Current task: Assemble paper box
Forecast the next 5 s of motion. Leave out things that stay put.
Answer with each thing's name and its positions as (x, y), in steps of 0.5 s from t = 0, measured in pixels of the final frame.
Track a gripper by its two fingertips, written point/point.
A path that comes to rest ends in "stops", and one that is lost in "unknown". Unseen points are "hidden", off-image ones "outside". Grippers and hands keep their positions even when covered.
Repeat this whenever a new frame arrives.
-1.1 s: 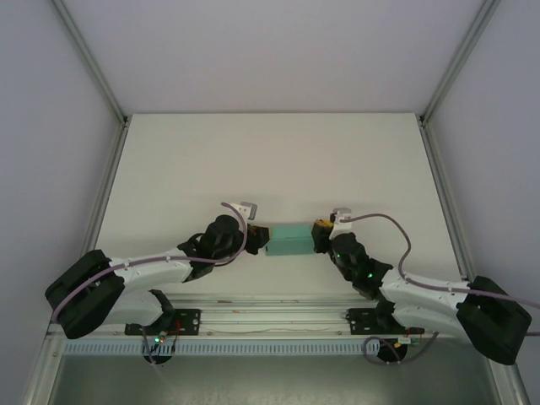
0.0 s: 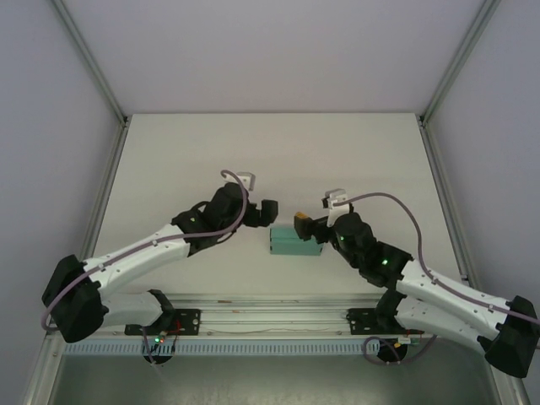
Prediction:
teal paper box: (295, 240) (295, 240) (296, 237) (297, 219) (298, 200) (300, 206) (300, 207) (300, 206) (299, 203) (298, 199) (297, 196)
robot's left gripper: (248, 199)/(276, 205) (224, 197)/(254, 199) (221, 206)/(250, 209) (216, 206)/(245, 207) (208, 210)/(238, 210) (204, 211)/(234, 209) (247, 217)/(270, 212) (272, 211)/(289, 204) (279, 208)/(290, 203) (282, 201)/(289, 197) (283, 196)/(288, 193)
robot's right gripper: (294, 218)/(321, 202) (284, 247)/(295, 215) (294, 250)/(296, 221) (296, 227)/(300, 213) (287, 212)/(292, 196) (272, 227)/(285, 200) (298, 196)/(323, 185) (294, 200)/(313, 194) (290, 198)/(303, 193) (293, 193)/(301, 190) (295, 188)/(301, 186)

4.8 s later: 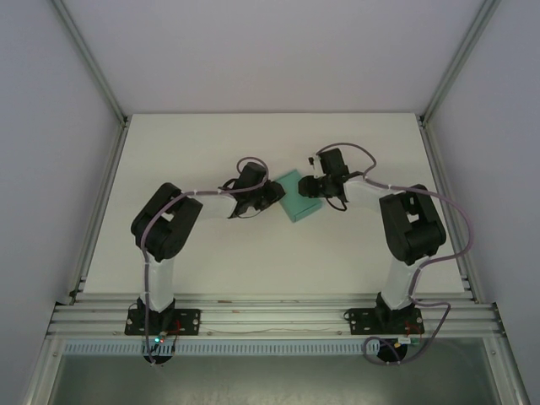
robot's left gripper: (283, 196)/(288, 194) (281, 201)/(293, 194) (279, 217)/(296, 210) (282, 221)/(293, 216) (288, 216)/(288, 216) (280, 217)/(291, 213) (250, 192)/(276, 186) (141, 195)/(169, 181) (148, 194)/(178, 188) (156, 186)/(185, 182) (155, 186)/(185, 182)
robot's right gripper: (294, 189)/(301, 186) (295, 189)/(301, 187) (289, 193)/(294, 192) (289, 194)/(293, 193) (292, 192)/(296, 191) (292, 192)/(299, 190) (289, 184)/(309, 177) (347, 185)/(378, 185) (366, 190)/(396, 194) (367, 183)/(396, 186) (365, 183)/(394, 186)

